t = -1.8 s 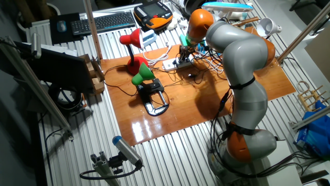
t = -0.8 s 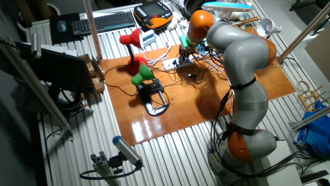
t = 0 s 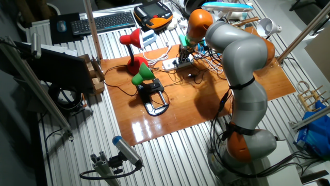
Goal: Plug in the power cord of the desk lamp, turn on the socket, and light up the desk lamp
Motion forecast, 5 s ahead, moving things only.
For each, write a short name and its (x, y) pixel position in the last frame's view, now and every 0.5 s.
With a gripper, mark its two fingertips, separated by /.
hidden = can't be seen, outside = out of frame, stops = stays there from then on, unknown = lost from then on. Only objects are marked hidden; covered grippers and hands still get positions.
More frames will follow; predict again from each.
gripper: (179, 59)/(180, 63) (179, 59)/(181, 62) (180, 58)/(182, 61) (181, 57)/(182, 60) (181, 58)/(181, 59) (181, 58)/(181, 59) (181, 58)/(181, 59) (181, 56)/(182, 60) (181, 54)/(183, 57) (181, 54)/(181, 54) (181, 53)/(181, 53)

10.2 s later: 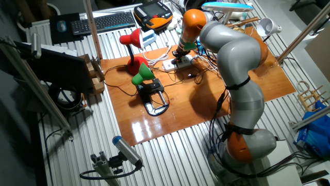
gripper: (177, 59)/(177, 59) (178, 56)/(178, 56) (177, 53)/(177, 53) (174, 51)/(174, 51) (169, 54)/(169, 54) (168, 55)/(168, 55) (168, 55)/(168, 55) (168, 55)/(168, 55) (168, 55)/(168, 55) (164, 59)/(164, 59) (158, 64)/(158, 64)

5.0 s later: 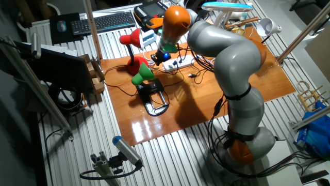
gripper: (158, 64)/(158, 64) (158, 67)/(158, 67) (158, 67)/(158, 67) (158, 67)/(158, 67) (158, 68)/(158, 68) (159, 73)/(159, 73) (159, 77)/(159, 77) (159, 80)/(159, 80) stops

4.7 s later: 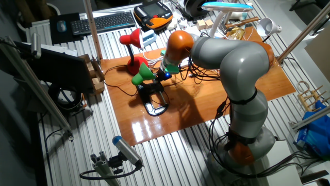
gripper: (158, 82)/(158, 82) (158, 82)/(158, 82) (158, 83)/(158, 83) (157, 83)/(157, 83) (156, 84)/(156, 84) (156, 84)/(156, 84) (156, 84)/(156, 84) (158, 83)/(158, 83) (162, 80)/(162, 80) (169, 78)/(169, 78) (170, 78)/(170, 78)

